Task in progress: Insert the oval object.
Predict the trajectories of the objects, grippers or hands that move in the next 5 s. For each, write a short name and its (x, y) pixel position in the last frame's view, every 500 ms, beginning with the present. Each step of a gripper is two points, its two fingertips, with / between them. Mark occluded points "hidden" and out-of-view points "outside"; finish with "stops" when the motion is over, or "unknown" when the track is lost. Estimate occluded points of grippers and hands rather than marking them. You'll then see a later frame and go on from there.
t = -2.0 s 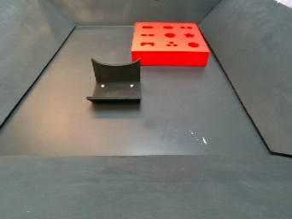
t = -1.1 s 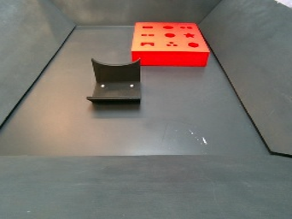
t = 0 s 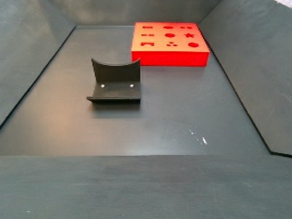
brown oval peg: hidden hidden (177, 0) (174, 2) (171, 5) (170, 7) (168, 10) (167, 11) (169, 12) (170, 13) (171, 14)

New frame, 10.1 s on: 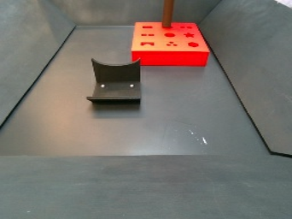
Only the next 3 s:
brown oval peg: (168, 13) (170, 15) (169, 16) (169, 17) (170, 19) (173, 19) (175, 19)
robot gripper: outside outside (169, 1)/(169, 0) (170, 5)/(169, 4) (171, 10)/(170, 7) (174, 10)/(173, 7) (177, 10)/(176, 7)

